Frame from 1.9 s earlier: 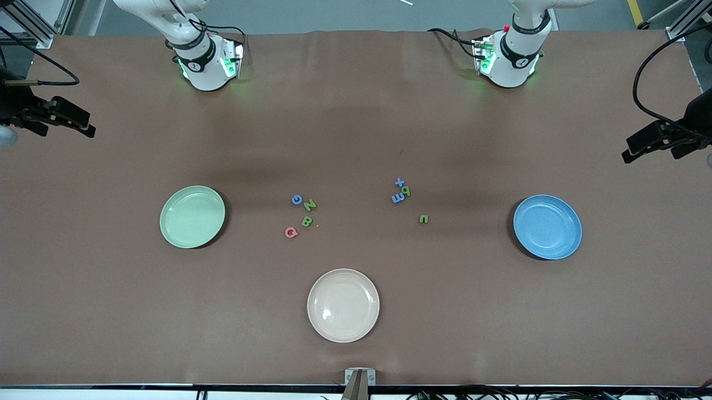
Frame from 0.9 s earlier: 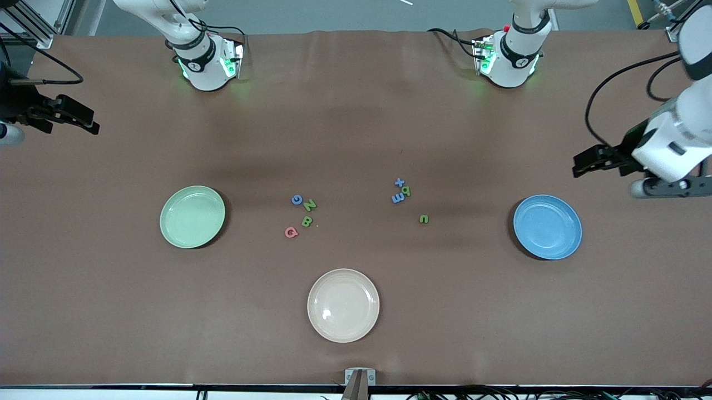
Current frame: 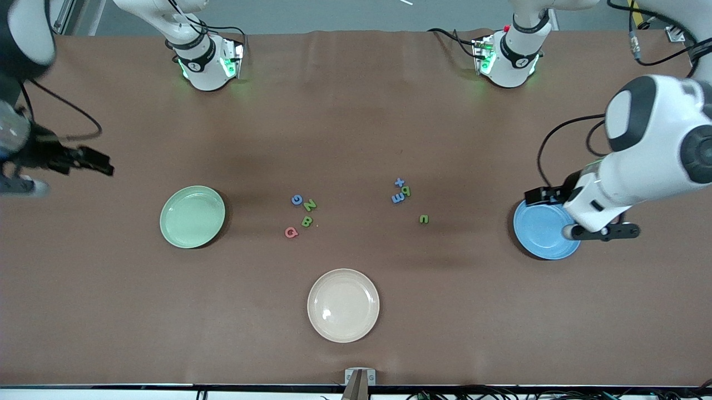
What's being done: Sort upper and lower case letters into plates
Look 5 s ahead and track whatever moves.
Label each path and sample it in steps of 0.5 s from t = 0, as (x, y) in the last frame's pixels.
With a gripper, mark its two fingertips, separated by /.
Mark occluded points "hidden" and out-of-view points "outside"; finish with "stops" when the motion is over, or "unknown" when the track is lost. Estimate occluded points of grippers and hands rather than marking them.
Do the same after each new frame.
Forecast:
robot's left gripper: (526, 204)/(563, 202) (442, 228)/(474, 223) (420, 228)/(450, 227) (412, 226)/(441, 226) (410, 222)/(438, 222) (412, 218)/(436, 219) (412, 219)/(434, 219) (417, 219)/(429, 219) (418, 220)/(426, 221) (423, 219)/(432, 219) (483, 211)/(492, 212)
robot's right gripper: (72, 172)/(112, 173) (149, 214)/(182, 220) (231, 227)/(259, 240) (255, 232)/(280, 246) (273, 232)/(296, 246) (280, 230)/(302, 243) (287, 228)/(306, 240) (288, 230)/(303, 239) (285, 230)/(295, 237) (240, 227)/(252, 233) (181, 210)/(193, 213)

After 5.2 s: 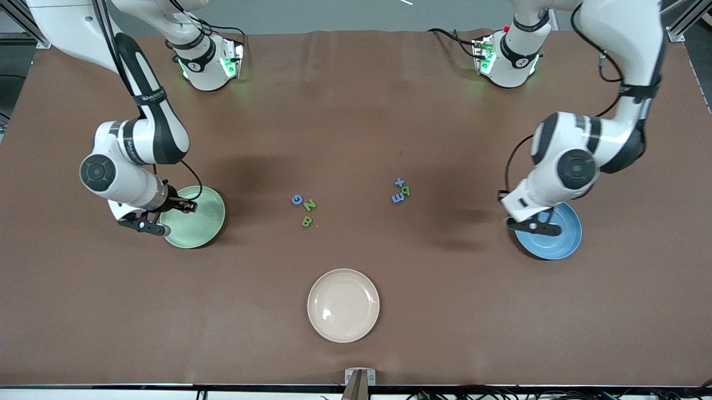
robot's left gripper: (509, 206)/(518, 208) (561, 205)/(569, 207) (550, 210)/(558, 213) (549, 212)/(557, 215) (535, 211)/(561, 220) (490, 208)/(521, 213) (449, 204)/(479, 203) (420, 192)/(449, 186) (391, 188)/(417, 180) (387, 189)/(413, 181) (384, 186)/(409, 178)
robot's right gripper: (181, 206)/(193, 209) (189, 201)/(201, 203) (192, 201)/(204, 204) (184, 201)/(210, 207) (223, 204)/(251, 213) (269, 205)/(294, 217) (273, 205)/(297, 216) (282, 196)/(306, 207) (284, 196)/(305, 207) (294, 198)/(303, 203) (272, 202)/(281, 206)

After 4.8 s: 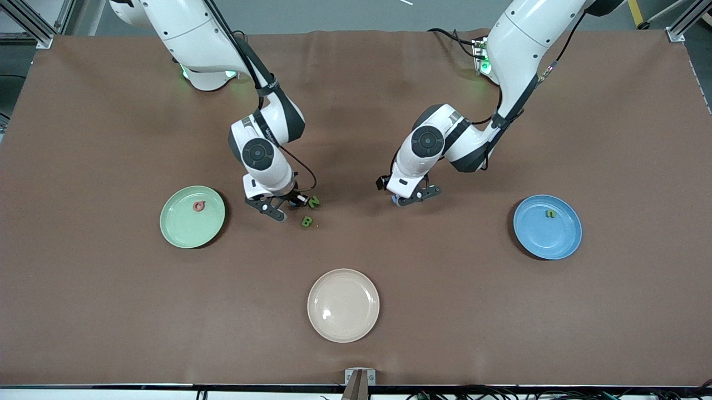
robot's left gripper: (385, 187)/(410, 179) (383, 184)/(408, 176) (386, 185)/(408, 178) (390, 186)/(405, 181) (392, 185)/(401, 182) (396, 186)/(406, 184) (429, 186)/(440, 184) (502, 190)/(514, 190) (544, 192)/(556, 194) (536, 200)/(547, 203) (536, 207)/(545, 211)
robot's right gripper: (290, 199)/(299, 203) (222, 208)/(232, 211) (196, 213)/(206, 215) (202, 216)/(212, 217) (196, 212)/(217, 216) (229, 208)/(255, 217) (279, 200)/(302, 214) (303, 198)/(322, 216) (305, 197)/(323, 213) (311, 199)/(320, 206) (284, 201)/(293, 207)

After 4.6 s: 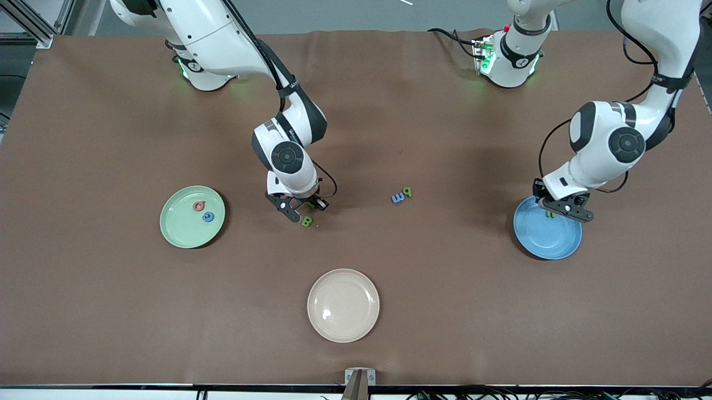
robot's left gripper: (538, 201)/(549, 205) (533, 207)/(543, 212) (533, 209)/(543, 214) (520, 202)/(549, 214) (477, 196)/(508, 201) (431, 190)/(461, 191) (403, 188)/(432, 186) (396, 189)/(423, 185) (397, 189)/(424, 185) stops
robot's right gripper: (310, 198)/(318, 205) (271, 203)/(281, 209) (195, 210)/(206, 213) (172, 212)/(183, 214) (177, 208)/(187, 210) (174, 208)/(194, 210) (205, 207)/(232, 215) (255, 206)/(281, 218) (283, 215)/(307, 228) (295, 220)/(314, 230) (299, 218)/(315, 226)

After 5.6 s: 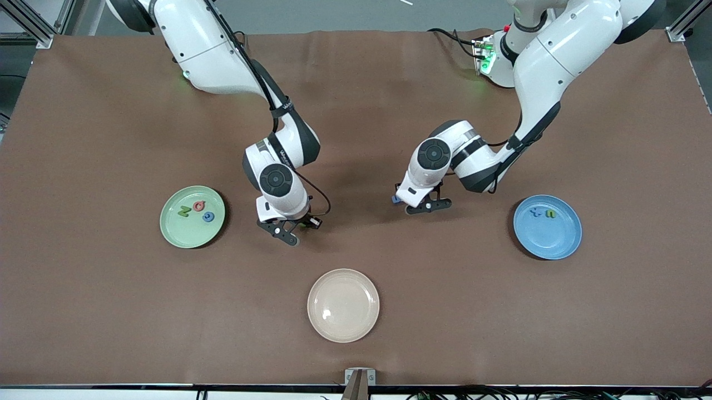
robot's left gripper: (409, 193)/(421, 191) (411, 194)/(419, 193) (425, 197)/(434, 196) (473, 194)/(483, 194) (542, 193)/(552, 194) (573, 203)/(583, 205) (568, 222)/(577, 224) (560, 227)/(569, 230) (554, 228)/(562, 231) (551, 229)/(562, 232) (541, 227)/(572, 234)
robot's right gripper: (302, 220)/(309, 224) (249, 222)/(257, 225) (192, 221)/(201, 223) (180, 223)/(188, 224) (186, 222)/(194, 223) (173, 220)/(199, 222) (144, 205)/(174, 207) (87, 188)/(124, 192) (67, 189)/(106, 194) (61, 189)/(100, 194) (59, 181)/(98, 186)

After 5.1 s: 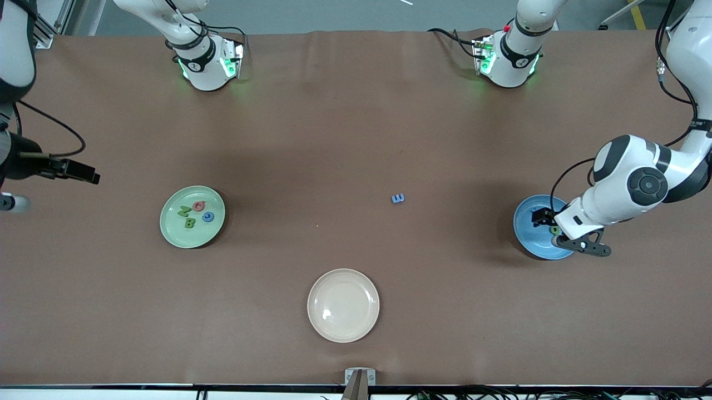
robot's left gripper: (537, 225)/(568, 232) (494, 215)/(526, 212) (422, 203)/(451, 194) (389, 204)/(416, 193) (385, 206)/(410, 195) (388, 205)/(413, 194) (389, 203)/(409, 194) (391, 202)/(407, 195) (390, 201)/(405, 194) (391, 200)/(402, 196) (398, 209)/(409, 204)
robot's right gripper: (58, 176)/(97, 181) (48, 150)/(89, 154) (45, 136)/(87, 139) (47, 134)/(89, 136) (50, 134)/(94, 136) (43, 132)/(86, 134) (45, 130)/(88, 132) (48, 130)/(92, 132) stops

